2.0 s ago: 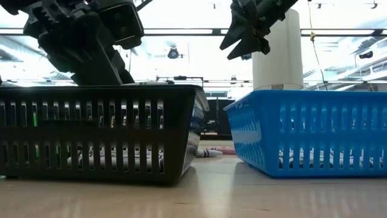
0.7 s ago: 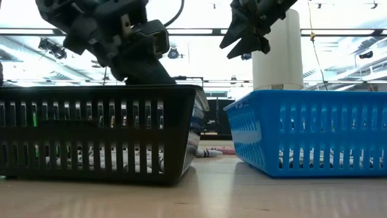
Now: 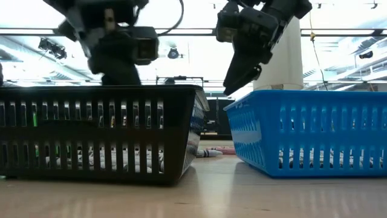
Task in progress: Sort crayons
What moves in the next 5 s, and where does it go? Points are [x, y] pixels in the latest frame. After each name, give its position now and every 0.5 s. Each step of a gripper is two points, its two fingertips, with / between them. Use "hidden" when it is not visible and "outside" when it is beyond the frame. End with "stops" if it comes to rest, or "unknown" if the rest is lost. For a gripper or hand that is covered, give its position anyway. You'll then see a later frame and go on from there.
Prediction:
pink crayon: [235, 149] [235, 149] [235, 149] [235, 149] [235, 149] [234, 144] [233, 125] [259, 94] [342, 62] hidden hidden
robot's left gripper: [144, 107]/[144, 96] [119, 71]/[118, 62] [123, 48]/[123, 40] [129, 43]/[129, 34] [132, 37]/[132, 28] [133, 37]/[133, 27] [128, 46]/[128, 38] stops
robot's right gripper: [226, 87]/[227, 94] [233, 126]/[231, 128] [245, 142]/[242, 142] [246, 155]/[242, 153] [247, 155]/[245, 154] [247, 151]/[247, 151] [240, 132]/[240, 132] [252, 94]/[252, 94] [369, 53]/[368, 55] outside outside

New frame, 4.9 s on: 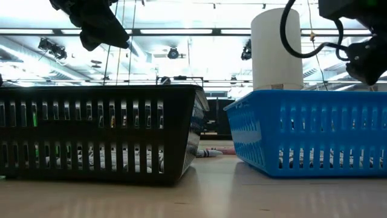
robot's left gripper: [128, 46]/[128, 39] [128, 47]/[128, 39] [129, 48]/[130, 41] [130, 48]/[129, 43] [137, 41]/[137, 35] [140, 47]/[141, 41] stops

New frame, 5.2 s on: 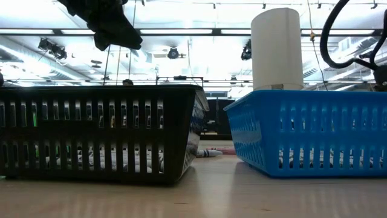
pink crayon: hidden hidden hidden hidden hidden hidden [278, 52] [217, 27] [206, 18] [204, 16] [204, 15]
robot's left gripper: [140, 47]/[142, 42] [140, 47]/[142, 42] [140, 47]/[142, 42] [140, 47]/[142, 42] [140, 44]/[140, 37] [149, 35]/[149, 26] [174, 24]/[175, 11] [180, 18]/[182, 5] [183, 15]/[184, 2] [188, 36]/[194, 22] [193, 34]/[200, 18]
robot's right gripper: outside outside outside outside outside [362, 76]/[363, 77] [262, 52]/[263, 53] [210, 19]/[211, 21] [206, 17]/[206, 18] [204, 12]/[204, 13] [203, 10]/[204, 12]

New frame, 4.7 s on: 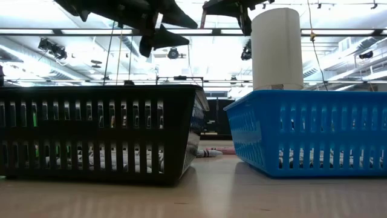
pink crayon: [204, 15] [204, 15] [204, 15] [203, 15] [196, 21] [170, 29] [100, 38] hidden hidden hidden hidden
robot's left gripper: [189, 41]/[197, 26] [195, 30]/[202, 14] [210, 24]/[216, 10] [212, 24]/[213, 21] [211, 25]/[212, 24] [186, 31]/[187, 29] [93, 49]/[94, 46] [10, 82]/[16, 78] [77, 68]/[90, 54] [148, 81]/[155, 68] [107, 66]/[110, 53]
robot's right gripper: [204, 11]/[204, 12] [203, 10]/[204, 11] [203, 8]/[203, 10] [203, 6]/[203, 7] [202, 0]/[205, 10] outside/[233, 10] [236, 27]/[239, 36] [234, 33]/[235, 41] [239, 53]/[236, 63] [244, 95]/[238, 103] [250, 128]/[244, 131]

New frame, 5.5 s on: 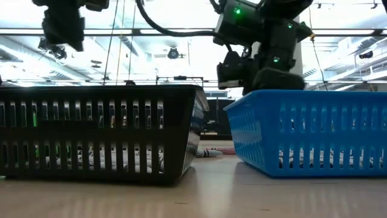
pink crayon: [242, 148] [242, 148] [242, 146] [235, 132] [210, 96] [181, 54] [160, 24] [155, 16] [134, 19] [83, 34] [32, 49]
robot's left gripper: [81, 53]/[81, 41] [84, 47]/[83, 34] [83, 47]/[84, 35] [83, 48]/[82, 36] [87, 46]/[82, 35] [105, 34]/[98, 21] [135, 18]/[132, 3] [150, 25]/[150, 3] [151, 17]/[151, 7] [147, 18]/[147, 16] [59, 57]/[58, 54]
robot's right gripper: [251, 150]/[248, 149] [250, 152]/[248, 150] [249, 150]/[249, 150] [240, 135]/[240, 135] [223, 101]/[223, 101] [182, 62]/[182, 63] [158, 19]/[158, 19] [152, 13]/[153, 14] [152, 11]/[153, 12] [157, 21]/[158, 28] [209, 74]/[210, 81]

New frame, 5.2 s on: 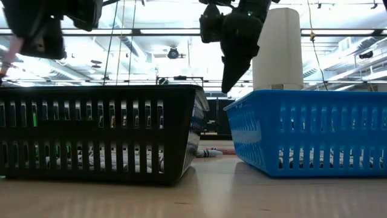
robot's left gripper: [27, 45]/[26, 41] outside outside outside outside [39, 76]/[36, 64] [102, 81]/[102, 72] [70, 72]/[67, 66] [65, 56]/[63, 47] [61, 53]/[59, 44] [61, 53]/[59, 44]
robot's right gripper: [224, 89]/[224, 92] [217, 91]/[217, 93] [216, 91]/[217, 93] [216, 91]/[216, 93] [216, 91]/[216, 93] [212, 97]/[212, 100] [219, 102]/[218, 108] [214, 108]/[214, 113] [207, 133]/[208, 135] [223, 153]/[222, 151] [220, 155]/[220, 153]

